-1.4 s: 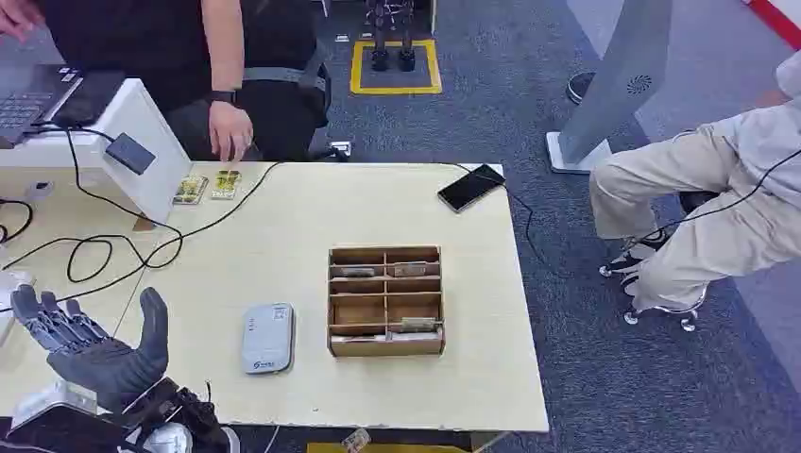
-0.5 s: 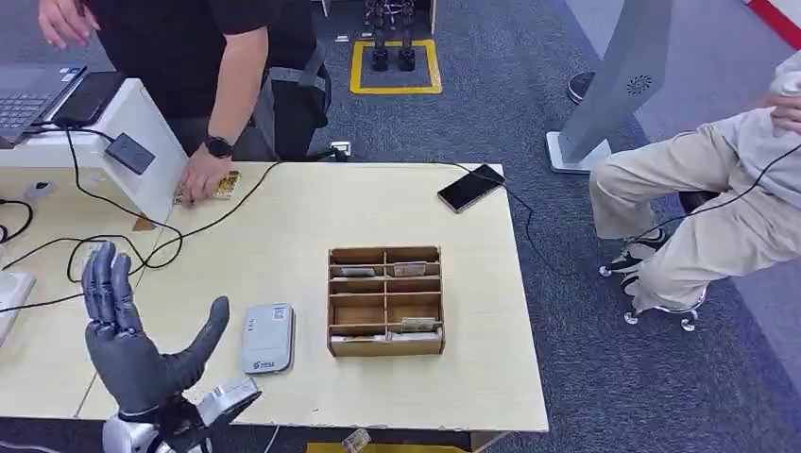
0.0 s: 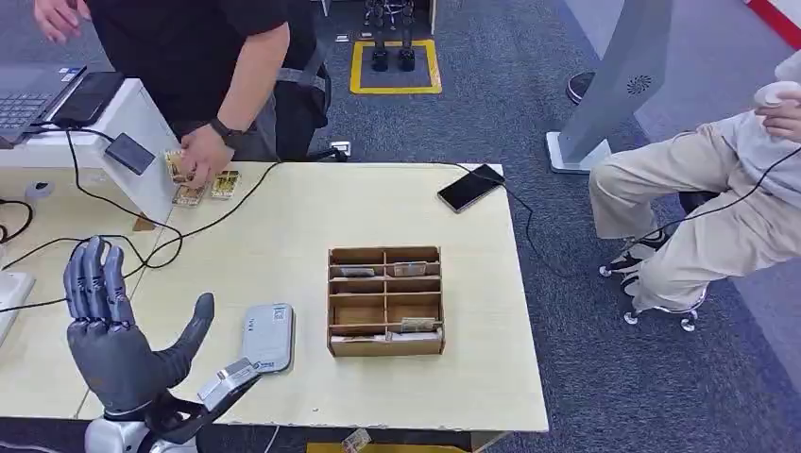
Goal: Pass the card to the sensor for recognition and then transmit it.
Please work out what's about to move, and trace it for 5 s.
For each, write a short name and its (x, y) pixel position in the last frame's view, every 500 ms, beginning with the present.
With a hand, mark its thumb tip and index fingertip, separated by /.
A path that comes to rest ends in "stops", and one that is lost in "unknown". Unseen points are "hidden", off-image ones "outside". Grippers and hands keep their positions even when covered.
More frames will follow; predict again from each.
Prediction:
yellow printed card: (179, 166) (194, 194) (209, 222) (212, 245) (198, 259) (185, 251) (176, 256) (164, 265) (153, 279) (143, 295) (133, 312)
light gray card reader: (268, 338) (268, 338) (268, 338) (268, 338) (268, 338) (268, 338) (268, 338) (268, 338) (263, 336) (254, 333) (245, 330)
gray robot hand: (206, 295)/(116, 248) (208, 299)/(128, 248) (209, 302)/(139, 249) (209, 298)/(145, 241) (206, 283)/(140, 219) (183, 263)/(168, 242) (173, 263)/(167, 254) (160, 273)/(154, 264) (150, 288)/(143, 278) (144, 304)/(135, 294) (138, 320)/(126, 310)
right hand of person in black, with watch: (183, 145)/(180, 173) (198, 174)/(200, 190) (213, 203)/(221, 208) (216, 225)/(227, 224) (203, 238)/(214, 236) (194, 241)/(204, 239) (195, 226)/(204, 234) (132, 120)/(141, 148) (131, 122)/(143, 152) (182, 210)/(198, 228) (233, 298)/(253, 304)
left hand of person in black: (89, 18)/(75, 35) (79, 15)/(73, 36) (69, 13)/(71, 36) (63, 13)/(71, 37) (66, 16)/(75, 40) (64, 17)/(73, 43) (67, 26)/(61, 47) (85, 53)/(64, 68) (94, 59)/(69, 74) (93, 50)/(71, 67) (93, 40)/(73, 59)
seated person's hand: (778, 98)/(756, 111) (757, 111)/(738, 125) (735, 125)/(720, 138) (721, 132)/(708, 145) (719, 130)/(705, 141) (718, 130)/(705, 139) (727, 147)/(716, 158) (722, 172)/(713, 181) (714, 184)/(705, 193) (707, 187)/(696, 199) (700, 189)/(687, 204)

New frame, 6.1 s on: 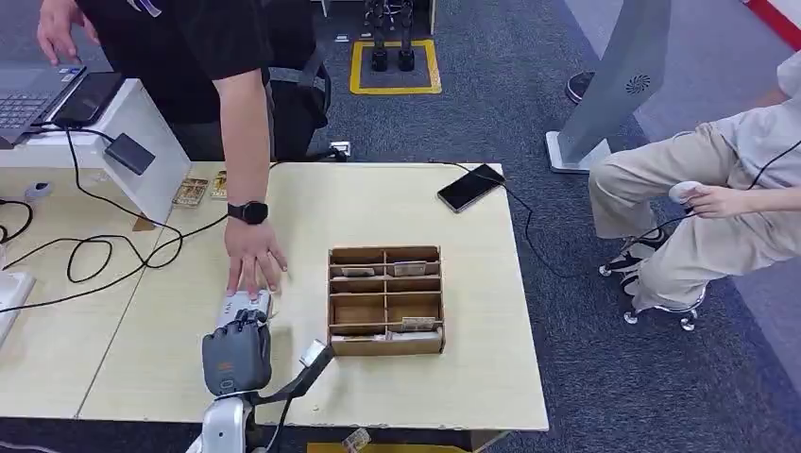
yellow printed card: (259, 315) (268, 322) (281, 332) (270, 321) (250, 291) (252, 262) (245, 230) (229, 195) (222, 179) stops
gray robot hand: (260, 322)/(260, 313) (269, 328)/(269, 318) (277, 333)/(276, 322) (265, 325)/(263, 313) (241, 300)/(235, 286) (245, 269)/(233, 258) (250, 249)/(223, 230) (268, 260)/(194, 219) (307, 295)/(225, 219) (386, 357)/(354, 246) (395, 356)/(393, 272)
right hand of person in black, with watch: (230, 294)/(253, 298) (232, 294)/(254, 298) (231, 293)/(255, 297) (233, 285)/(259, 291) (232, 262)/(268, 273) (261, 242)/(271, 250) (263, 214)/(262, 222) (240, 180)/(247, 189) (213, 157)/(222, 164) (199, 162)/(212, 170) (99, 69)/(107, 106)
left hand of person in black: (96, 41)/(76, 60) (96, 41)/(76, 60) (94, 40)/(75, 60) (90, 37)/(71, 57) (89, 36)/(69, 55) (95, 34)/(76, 54) (99, 36)/(81, 54) (99, 43)/(81, 57) (96, 60)/(81, 68) (84, 61)/(71, 71) (94, 68)/(82, 80)
seated person's hand: (698, 189)/(686, 201) (695, 188)/(682, 201) (702, 164)/(690, 175) (726, 116)/(712, 125) (774, 50)/(739, 60) (765, 49)/(727, 62) (774, 53)/(741, 63) (791, 63)/(777, 75) (798, 68)/(790, 79) (788, 61)/(773, 73) (763, 76)/(745, 80)

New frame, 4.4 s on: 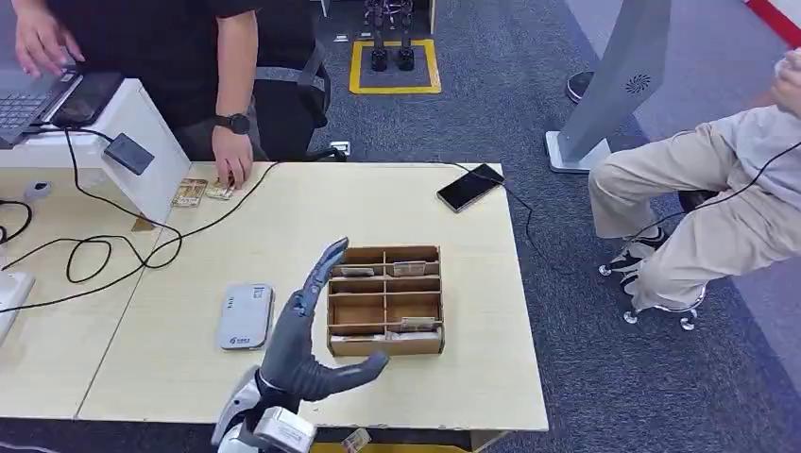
gray robot hand: (383, 358)/(345, 240) (397, 355)/(390, 269) (391, 357)/(399, 280) (388, 350)/(393, 272) (388, 338)/(391, 266) (386, 345)/(396, 274) (386, 345)/(396, 276) (382, 337)/(386, 269) (375, 334)/(379, 267) (372, 332)/(378, 279) (371, 328)/(378, 297)
right hand of person in black, with watch: (224, 185)/(238, 186) (99, 68)/(109, 105) (98, 74)/(102, 109) (97, 78)/(101, 110) (105, 83)/(101, 110) (102, 80)/(101, 110) stops
left hand of person in black: (81, 59)/(69, 69) (94, 68)/(81, 80) (94, 70)/(80, 81) (95, 74)/(70, 88) (95, 69)/(82, 81) stops
seated person's hand: (795, 58)/(780, 71) (763, 75)/(746, 79) (762, 79)/(742, 84) (757, 83)/(733, 88) (750, 91)/(726, 100) (744, 94)/(722, 104) (740, 99)/(717, 109) (734, 105)/(711, 116) (729, 109)/(708, 120) stops

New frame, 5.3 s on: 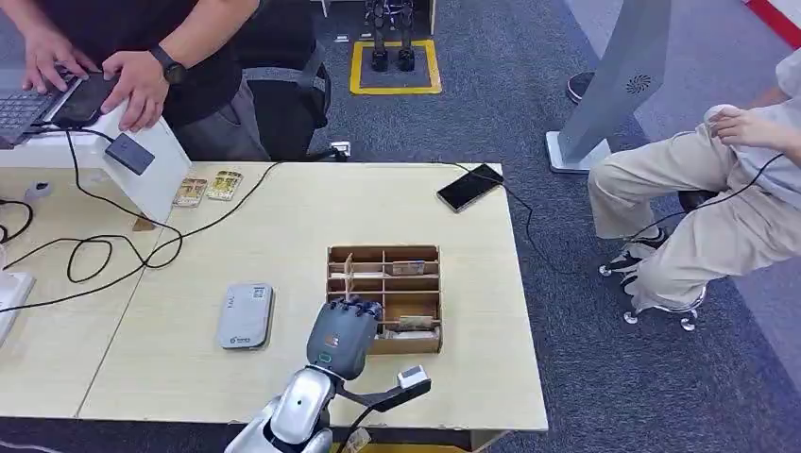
yellow printed card: (349, 275) (359, 368) (363, 371) (362, 372) (362, 371) (360, 371) (361, 301) (360, 259) (360, 263) (359, 267) (358, 270)
gray robot hand: (370, 325)/(378, 308) (370, 327)/(377, 309) (371, 327)/(379, 309) (372, 327)/(380, 310) (372, 327)/(379, 310) (371, 327)/(377, 310) (372, 327)/(376, 309) (376, 331)/(381, 291) (377, 335)/(383, 275) (362, 328)/(362, 266) (349, 321)/(344, 257)
right hand of person in black, with watch: (106, 75)/(104, 109) (108, 76)/(104, 109) (107, 73)/(104, 109) (109, 74)/(108, 109) (254, 184)/(264, 201) (340, 316)/(360, 314) (367, 294)/(376, 297) (367, 252)/(374, 257) (361, 261)/(377, 261) (364, 272)/(384, 269) (366, 295)/(385, 293)
left hand of person in black: (99, 70)/(85, 78) (100, 70)/(85, 80) (99, 72)/(82, 82) (99, 78)/(70, 90) (106, 46)/(88, 64) (124, 47)/(116, 67) (135, 52)/(132, 73) (134, 44)/(133, 64) (133, 37)/(133, 57) (136, 39)/(138, 59) (141, 44)/(143, 64)
seated person's hand: (730, 110)/(711, 120) (731, 111)/(712, 120) (731, 110)/(712, 120) (731, 110)/(712, 120) (729, 111)/(711, 121) (728, 111)/(711, 121) (729, 110)/(710, 118) (731, 109)/(710, 117) (736, 108)/(715, 117) (744, 103)/(723, 115) (753, 101)/(731, 112)

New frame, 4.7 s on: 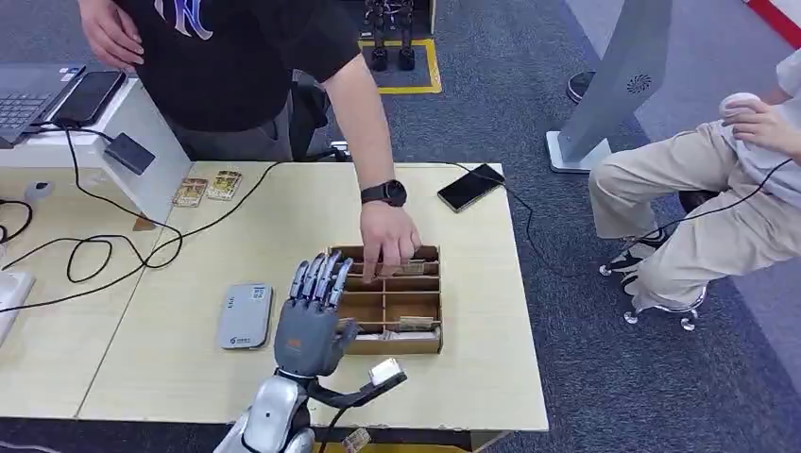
gray robot hand: (353, 323)/(350, 259) (346, 320)/(339, 256) (342, 319)/(331, 254) (350, 324)/(337, 258) (343, 324)/(312, 257) (350, 350)/(352, 280) (358, 364)/(368, 300) (362, 359)/(364, 291) stops
right hand of person in black, with watch: (367, 280)/(388, 274) (365, 305)/(384, 306) (365, 330)/(382, 335) (369, 352)/(388, 350) (402, 205)/(408, 214) (161, 89)/(165, 109) (106, 85)/(109, 101) (106, 78)/(109, 100) (106, 75)/(109, 100) (104, 75)/(109, 100) (125, 75)/(138, 74)
left hand of person in black: (139, 40)/(140, 60) (143, 46)/(145, 66) (146, 53)/(148, 73) (145, 60)/(146, 80) (129, 40)/(131, 54) (91, 21)/(79, 30) (50, 14)/(40, 25) (80, 53)/(60, 65) (91, 70)/(70, 83) (91, 70)/(74, 88) (44, 28)/(29, 33)
seated person's hand: (747, 101)/(726, 114) (756, 100)/(735, 110) (769, 97)/(750, 107) (799, 89)/(790, 105) (799, 86)/(789, 101) (799, 100)/(791, 109) (797, 93)/(786, 103) (791, 99)/(775, 109) (780, 114)/(758, 124) (753, 125)/(735, 133) (746, 133)/(727, 141)

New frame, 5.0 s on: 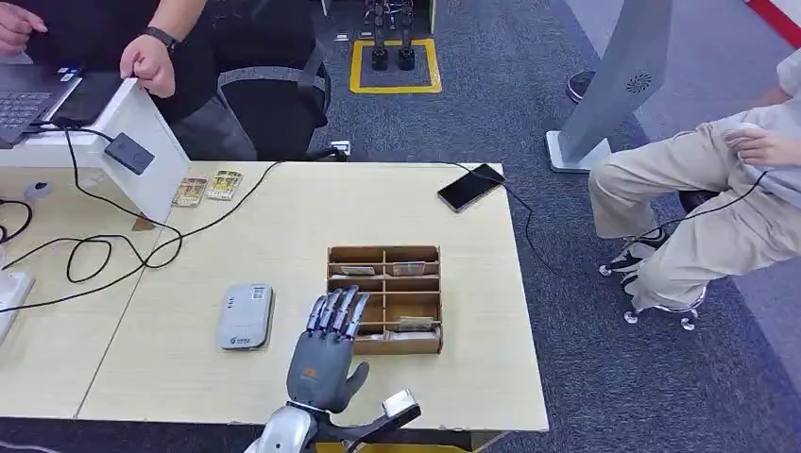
yellow printed card: (358, 270) (358, 270) (358, 270) (358, 270) (354, 281) (349, 295) stops
wooden compartment box: (386, 300) (386, 300) (386, 300) (386, 300) (384, 309) (383, 319) (383, 319) (383, 319) (383, 319) (376, 333) (376, 333)
gray robot hand: (365, 364)/(367, 294) (353, 350)/(348, 301) (337, 332)/(338, 312) (338, 326)/(341, 313) (320, 321)/(326, 311) (297, 317)/(305, 309) (209, 308)/(225, 299) (252, 310)/(222, 267) (299, 318)/(283, 262) (347, 304)/(328, 243) (391, 346)/(408, 290)
right hand of person in black, with watch: (125, 75)/(138, 74) (116, 77)/(126, 74) (115, 76)/(126, 73) (114, 77)/(125, 75) (114, 78)/(126, 75) (115, 78)/(126, 75) (118, 78)/(129, 75) (220, 129)/(232, 148) (354, 252)/(373, 260) (368, 274)/(380, 279) (314, 271)/(330, 296)
left hand of person in black: (44, 28)/(29, 33) (29, 22)/(17, 32) (25, 20)/(15, 32) (25, 21)/(16, 34) (23, 20)/(15, 33) (21, 19)/(14, 33) (21, 19)/(14, 34) (36, 19)/(28, 6) (131, 19)/(126, 10) (160, 10)/(156, 20) (160, 8)/(160, 19)
seated person's hand: (746, 133)/(727, 141) (735, 142)/(717, 152) (722, 152)/(705, 163) (724, 153)/(706, 163) (738, 137)/(720, 145) (755, 118)/(737, 123) (751, 115)/(732, 124) (757, 99)/(736, 116) (753, 89)/(730, 104) (743, 88)/(725, 96) (735, 91)/(716, 101)

